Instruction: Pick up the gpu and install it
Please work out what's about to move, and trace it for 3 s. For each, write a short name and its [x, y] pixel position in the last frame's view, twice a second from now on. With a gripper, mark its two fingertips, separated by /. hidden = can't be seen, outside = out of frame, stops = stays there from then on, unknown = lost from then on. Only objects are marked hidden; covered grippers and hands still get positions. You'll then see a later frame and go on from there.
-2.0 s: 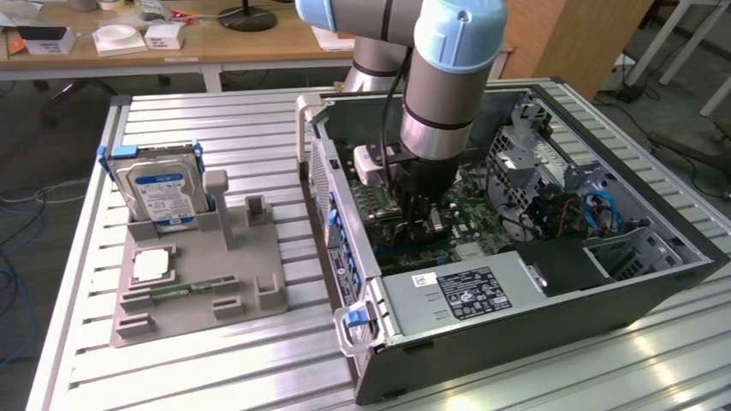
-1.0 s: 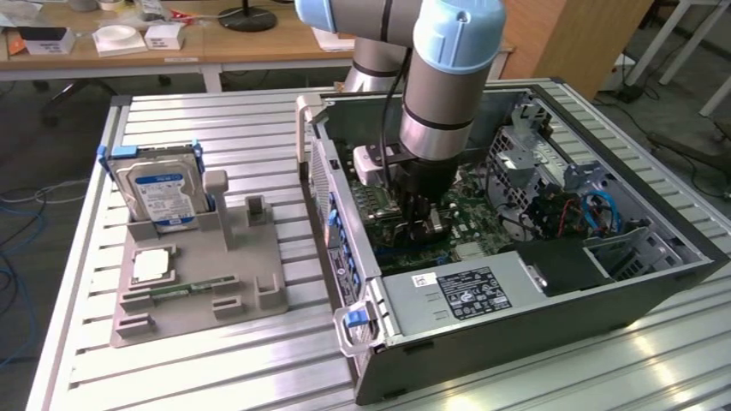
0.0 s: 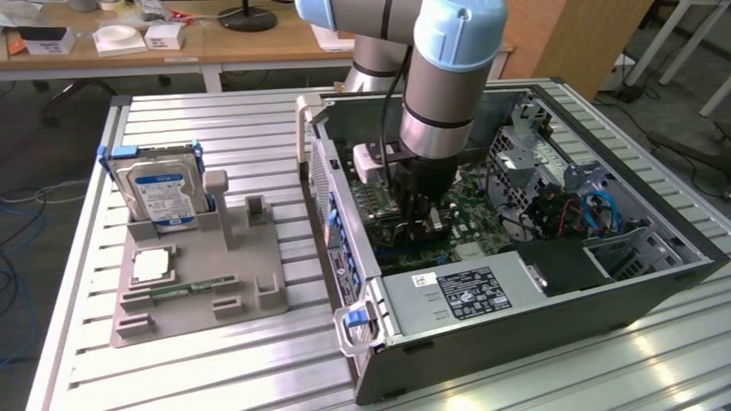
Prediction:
gripper: [405, 233]/[411, 246] [406, 229]/[412, 242] [407, 225]/[413, 238] [408, 221]/[415, 234] [410, 216]/[416, 229] [411, 214]/[417, 227] [413, 218]/[415, 222]

